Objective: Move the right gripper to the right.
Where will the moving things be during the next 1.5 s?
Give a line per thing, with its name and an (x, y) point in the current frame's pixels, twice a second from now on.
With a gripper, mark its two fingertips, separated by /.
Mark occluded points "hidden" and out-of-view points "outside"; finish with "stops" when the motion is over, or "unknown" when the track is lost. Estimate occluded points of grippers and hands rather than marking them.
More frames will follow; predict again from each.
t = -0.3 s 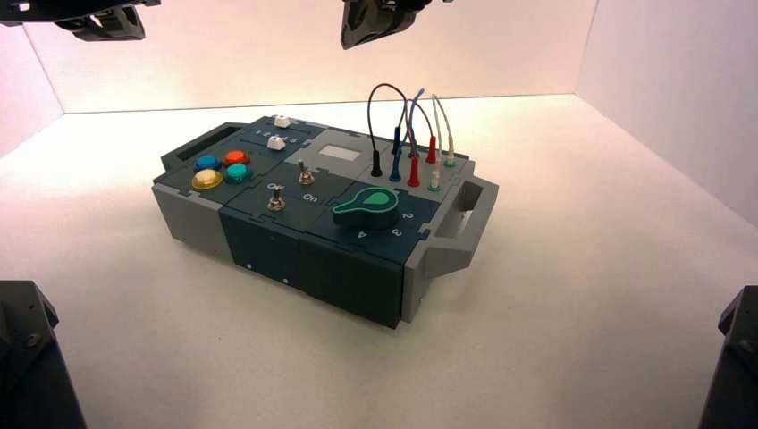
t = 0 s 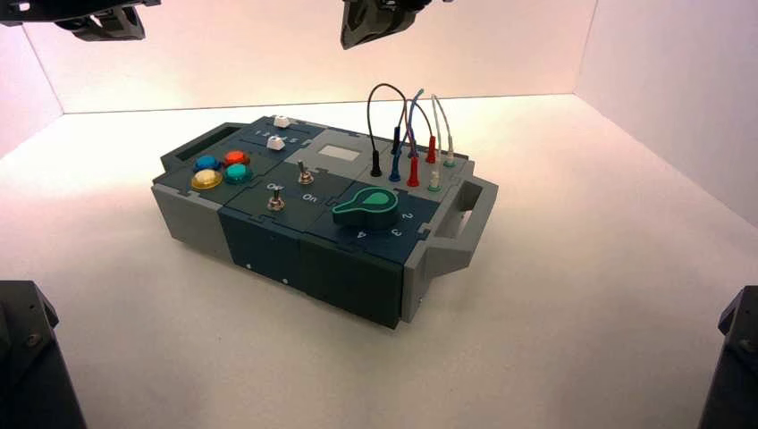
robot's right gripper: (351, 37)/(351, 37) (353, 42)/(353, 42) (433, 35)/(433, 35) (551, 23)/(551, 23)

